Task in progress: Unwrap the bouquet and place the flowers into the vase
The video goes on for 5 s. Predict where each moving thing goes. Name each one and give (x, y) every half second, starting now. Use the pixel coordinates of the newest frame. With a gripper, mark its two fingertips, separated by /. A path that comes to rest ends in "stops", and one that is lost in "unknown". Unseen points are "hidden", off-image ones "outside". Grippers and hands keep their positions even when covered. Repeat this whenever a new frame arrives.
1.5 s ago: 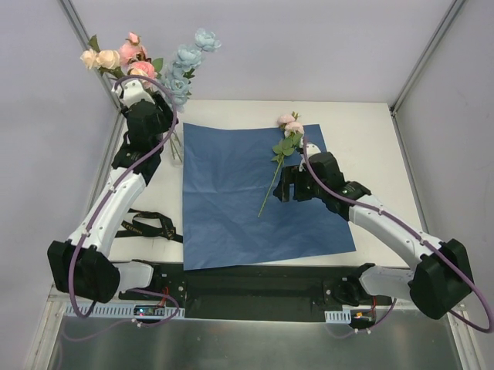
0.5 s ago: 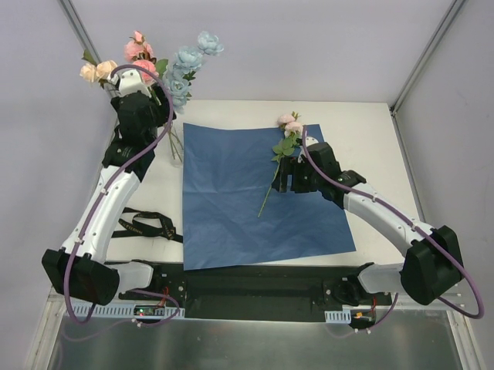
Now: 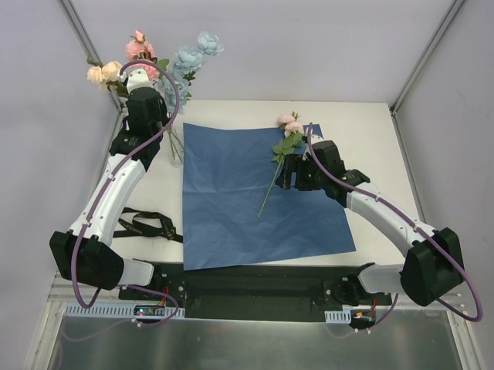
cream rose stem: (127, 96) (130, 99) (134, 102) (138, 103) stops
pale pink flower stem with bud: (283, 150) (283, 150) (283, 150) (283, 150) (283, 150) (283, 150) (283, 150) (294, 135) (298, 126) (294, 124) (288, 127)
robot's left gripper: (153, 109)/(157, 108) (164, 109)/(165, 109) (162, 115)/(172, 113) (157, 114)/(182, 113) (205, 123)/(221, 131) (229, 136)/(243, 145) (227, 134)/(242, 144) (227, 134)/(244, 142) (268, 141)/(280, 140) (289, 136)/(297, 133) (293, 133)/(293, 133)
robot's right gripper: (277, 182)/(297, 182) (277, 182)/(297, 182) (275, 184)/(294, 186) (279, 179)/(291, 184) (273, 176)/(282, 179) (273, 173)/(278, 174) (276, 175)/(278, 175) (288, 168)/(288, 168) (297, 171)/(297, 171) (296, 172)/(296, 172) (291, 179)/(298, 176)

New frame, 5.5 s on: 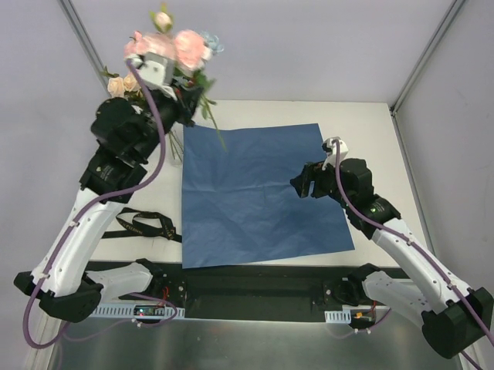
pale pink flower stem with bud: (184, 68) (160, 51) (167, 52) (164, 54) (162, 56) (160, 56) (157, 54) (150, 55) (147, 54) (146, 55) (147, 64)
robot's left gripper: (202, 83)/(202, 84) (171, 70)/(172, 70) (176, 65)/(177, 66) (172, 62)/(173, 63) (170, 67)/(171, 67) (166, 66)/(167, 66) (164, 64)/(165, 64) (158, 68)/(159, 68) (157, 66)/(158, 66) (157, 65)/(158, 65) (155, 78)/(156, 78)

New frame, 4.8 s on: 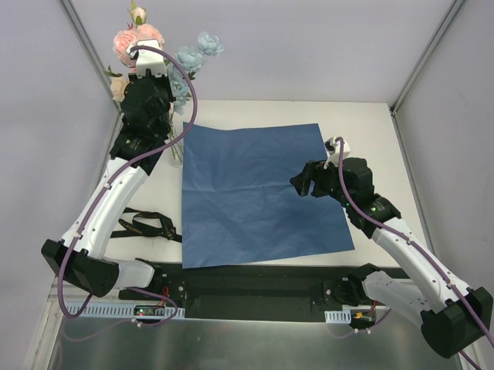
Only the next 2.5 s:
cream rose stem: (142, 105) (144, 110) (146, 116) (146, 118) stops
pale pink flower stem with bud: (146, 61) (149, 72) (152, 83) (153, 90) (152, 94) (155, 101)
robot's left gripper: (154, 72)/(155, 72) (156, 83)/(157, 83) (160, 94)/(161, 94) (160, 103)/(160, 103) (160, 104)/(160, 104) (157, 107)/(165, 106)

